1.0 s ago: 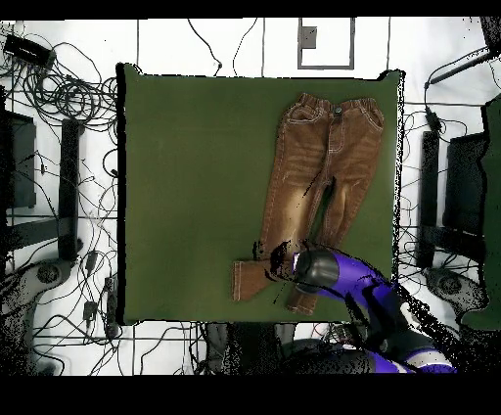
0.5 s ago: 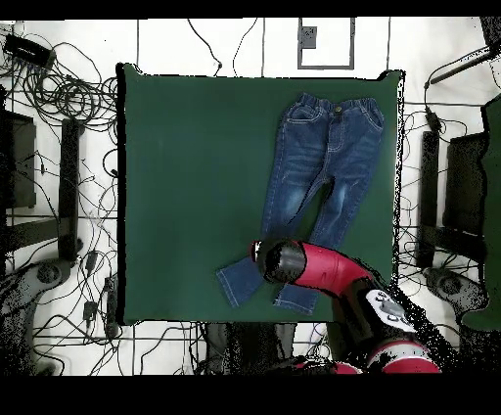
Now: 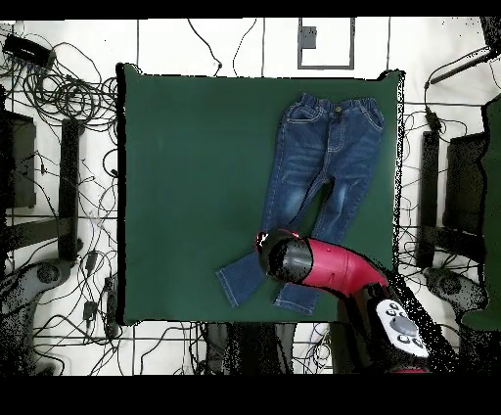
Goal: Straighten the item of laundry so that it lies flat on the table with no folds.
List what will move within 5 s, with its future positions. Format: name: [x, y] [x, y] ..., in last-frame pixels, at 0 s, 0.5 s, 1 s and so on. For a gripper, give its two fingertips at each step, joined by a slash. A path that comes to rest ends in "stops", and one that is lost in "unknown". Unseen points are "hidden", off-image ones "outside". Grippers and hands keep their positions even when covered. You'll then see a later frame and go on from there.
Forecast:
gripper: [271, 237]/[286, 237] [269, 226]/[285, 226] [258, 212]/[274, 211] [251, 211]/[267, 210] [249, 218]/[264, 217] [248, 230]/[263, 229] [244, 248]/[258, 247] [242, 265]/[256, 263] [245, 271]/[259, 269] [250, 280]/[264, 279] [259, 299]/[274, 298]

